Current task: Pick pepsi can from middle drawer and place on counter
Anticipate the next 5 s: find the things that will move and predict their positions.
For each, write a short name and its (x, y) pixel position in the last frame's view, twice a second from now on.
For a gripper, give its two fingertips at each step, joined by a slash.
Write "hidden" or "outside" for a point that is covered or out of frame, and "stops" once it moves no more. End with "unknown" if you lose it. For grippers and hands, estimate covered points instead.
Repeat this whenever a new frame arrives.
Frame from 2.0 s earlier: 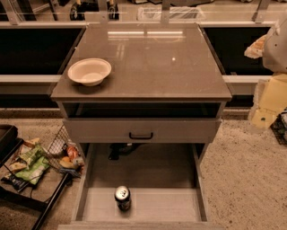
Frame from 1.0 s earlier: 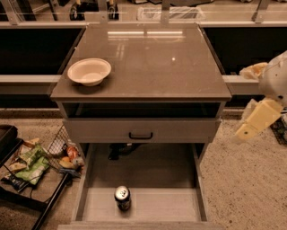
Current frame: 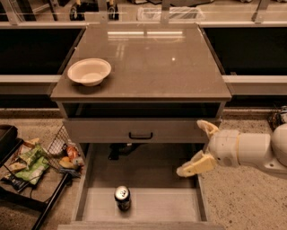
blue pepsi can: (123, 199) (123, 199) (123, 199) (123, 199) (123, 199) (123, 199) (123, 199) (126, 195) (140, 179) (163, 144) (171, 109)
robot gripper: (178, 172)/(198, 123) (174, 174)/(194, 126) (163, 180)/(183, 134) (148, 192)/(165, 148) (135, 206)/(146, 162) (126, 212)/(136, 168) (116, 211)/(121, 180) (116, 199)/(120, 181) (129, 179)/(136, 164) (153, 141)/(159, 129) (160, 101)/(166, 92)

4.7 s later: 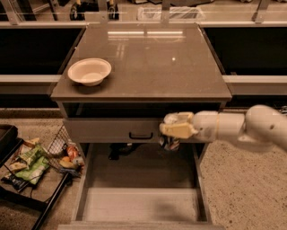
blue pepsi can: (171, 133) (171, 97) (170, 61) (162, 37) (143, 41) (134, 49) (131, 52) stops
robot gripper: (161, 128)/(167, 117) (160, 88)/(166, 79) (159, 48)/(165, 41) (150, 22)/(156, 16) (129, 30)/(136, 24) (119, 41)/(128, 33) (116, 44)/(126, 36) (115, 46)/(127, 35) (111, 50)/(132, 34) (109, 51)/(135, 31) (109, 46)/(135, 26)

